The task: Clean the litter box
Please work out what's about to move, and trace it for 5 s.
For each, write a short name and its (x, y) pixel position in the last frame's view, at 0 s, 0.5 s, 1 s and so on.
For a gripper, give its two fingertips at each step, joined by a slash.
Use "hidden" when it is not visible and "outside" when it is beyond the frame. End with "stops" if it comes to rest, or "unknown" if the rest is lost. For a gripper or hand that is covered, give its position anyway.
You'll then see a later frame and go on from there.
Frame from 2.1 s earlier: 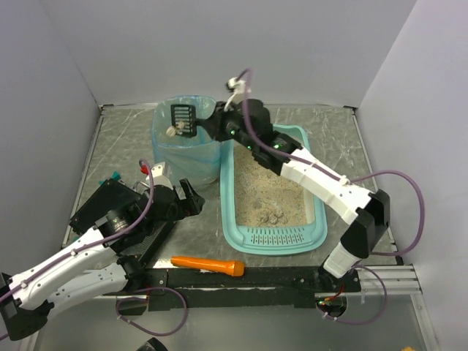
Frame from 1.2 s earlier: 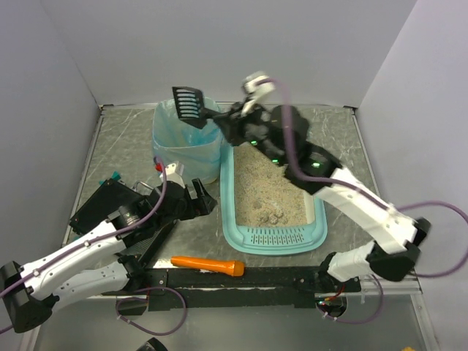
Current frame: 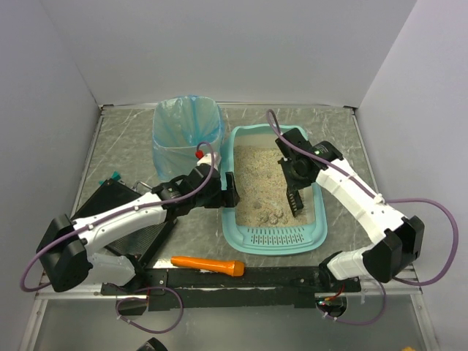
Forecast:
black slotted litter scoop: (294, 196) (294, 195) (293, 193) (282, 192) (262, 197) (250, 201) (252, 207) (256, 198) (264, 184) (271, 172) (275, 168)
cluster of litter clumps: (269, 215) (269, 215) (269, 215) (267, 216) (261, 218) (255, 219) stops
robot's left gripper: (215, 199)/(239, 199) (218, 200)/(241, 200) (216, 203)/(239, 202) (216, 205)/(239, 204) (220, 208)/(242, 206) (217, 211)/(239, 209) (215, 211)/(238, 206) (215, 210)/(237, 205) (216, 203)/(238, 198) stops
robot's right gripper: (294, 189)/(297, 188) (294, 185)/(297, 184) (297, 183)/(300, 183) (287, 177)/(290, 178) (270, 191)/(272, 192) (257, 191)/(260, 192) (262, 198)/(264, 200) (273, 191)/(275, 193) (285, 181)/(286, 183) (297, 175)/(297, 177) (299, 178)/(299, 180)

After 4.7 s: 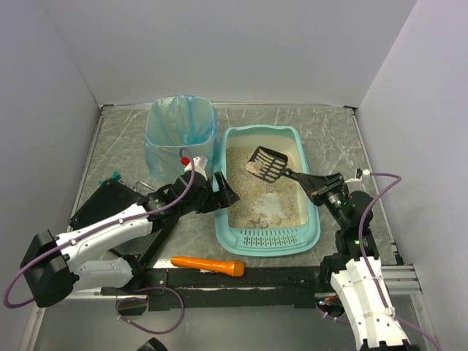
black slotted litter scoop: (274, 167) (276, 169) (275, 170) (277, 174) (279, 175) (280, 173) (269, 152) (224, 106) (192, 117) (196, 113) (240, 136)
cluster of litter clumps: (256, 221) (256, 221) (258, 220) (267, 218) stops
robot's left gripper: (216, 203)/(238, 197) (217, 203)/(239, 198) (220, 205)/(241, 200) (227, 204)/(247, 199) (228, 205)/(249, 200) (214, 202)/(236, 196) (207, 204)/(229, 199) (202, 208)/(223, 204) (202, 211)/(223, 206) (205, 212)/(226, 207) (217, 208)/(238, 204)
robot's right gripper: (298, 174)/(298, 176) (300, 179)/(299, 182) (299, 179)/(299, 181) (301, 180)/(301, 183) (302, 181)/(303, 183) (303, 182)/(304, 184) (297, 158)/(298, 160) (252, 106)/(254, 108) (196, 116)/(198, 115) (199, 107)/(202, 104) (290, 122)/(293, 122)

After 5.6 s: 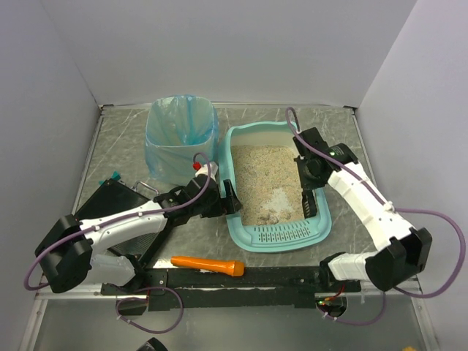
black slotted litter scoop: (309, 198) (306, 200) (302, 201) (293, 203) (271, 209) (257, 212) (256, 213) (259, 207) (265, 192) (269, 183) (276, 165)
cluster of litter clumps: (268, 218) (268, 218) (268, 218) (263, 218) (250, 219) (240, 219) (239, 219) (245, 213) (252, 193) (256, 182) (262, 160)
robot's left gripper: (220, 209)/(241, 206) (224, 212)/(245, 208) (225, 213)/(245, 209) (224, 215)/(245, 212) (225, 216)/(245, 213) (221, 218)/(239, 215) (220, 216)/(242, 213) (219, 213)/(240, 210) (217, 210)/(238, 206) (215, 206)/(235, 202) (215, 205)/(235, 200)
robot's right gripper: (308, 188)/(312, 187) (301, 194)/(305, 193) (303, 192)/(306, 192) (300, 192)/(304, 192) (275, 206)/(277, 207) (260, 201)/(262, 202) (265, 203)/(266, 204) (276, 196)/(278, 197) (288, 185)/(289, 186) (295, 183)/(296, 185) (305, 170)/(304, 172)

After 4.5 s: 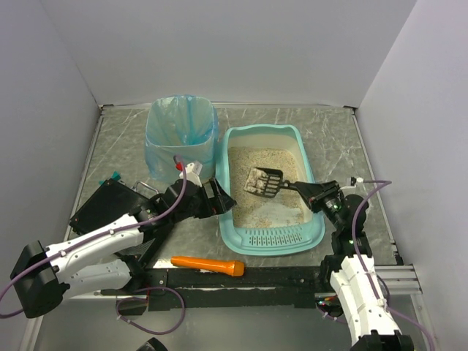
black slotted litter scoop: (270, 183) (276, 163) (277, 163) (277, 164) (280, 163) (280, 161) (276, 163) (273, 166) (269, 168) (261, 161) (234, 127)
cluster of litter clumps: (256, 181) (263, 159) (264, 159) (264, 159) (269, 159) (269, 158) (264, 161) (261, 164) (258, 167) (249, 160) (221, 127)
robot's left gripper: (215, 206)/(235, 202) (215, 205)/(235, 200) (216, 207)/(236, 202) (218, 209)/(238, 204) (218, 210)/(238, 205) (218, 210)/(238, 205) (218, 210)/(238, 205) (217, 209)/(237, 204) (217, 208)/(236, 202) (208, 207)/(227, 202) (196, 209)/(215, 202)
robot's right gripper: (296, 182)/(296, 184) (306, 169)/(305, 171) (310, 169)/(309, 170) (300, 172)/(299, 175) (308, 169)/(307, 171) (307, 167)/(306, 169) (302, 170)/(301, 172) (300, 168)/(299, 170) (298, 168)/(298, 171) (291, 159)/(291, 161) (265, 121)/(265, 124)

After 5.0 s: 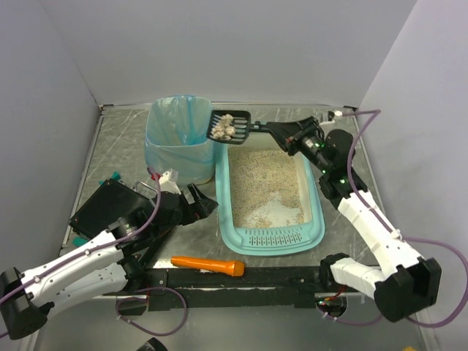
black slotted litter scoop: (235, 127) (192, 111) (180, 119) (171, 109) (194, 106) (268, 137) (283, 152) (281, 147) (265, 147) (257, 148) (251, 150)
cluster of litter clumps: (223, 127) (182, 113) (176, 127) hidden hidden hidden hidden hidden hidden hidden hidden
robot's left gripper: (197, 209)/(216, 202) (189, 208)/(209, 201) (198, 203)/(219, 198) (207, 198)/(229, 194) (204, 195)/(225, 189) (208, 192)/(231, 187) (204, 192)/(226, 186) (211, 194)/(233, 190) (216, 194)/(237, 190) stops
robot's right gripper: (267, 123)/(267, 126) (217, 102)/(219, 104) (183, 110)/(186, 108) (171, 111)/(174, 107) (200, 91)/(204, 89) (287, 128)/(290, 128) (285, 146)/(288, 144) (280, 144)/(282, 141) (270, 141)/(273, 139) (257, 143)/(260, 141) (245, 144)/(248, 141)

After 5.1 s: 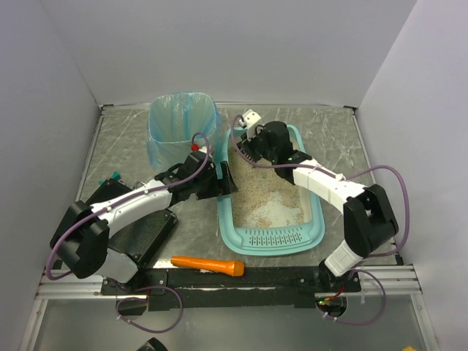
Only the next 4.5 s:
black slotted litter scoop: (250, 150) (249, 151) (249, 160) (259, 173) (252, 186) (253, 184) (256, 188) (251, 213) (261, 197) (263, 168)
robot's right gripper: (244, 145)/(246, 143) (245, 143)/(248, 141) (237, 161)/(238, 158) (265, 160)/(268, 157) (245, 179)/(248, 178) (270, 150)/(273, 149) (253, 179)/(255, 177) (245, 206)/(246, 204) (257, 176)/(259, 174) (261, 150)/(264, 148)

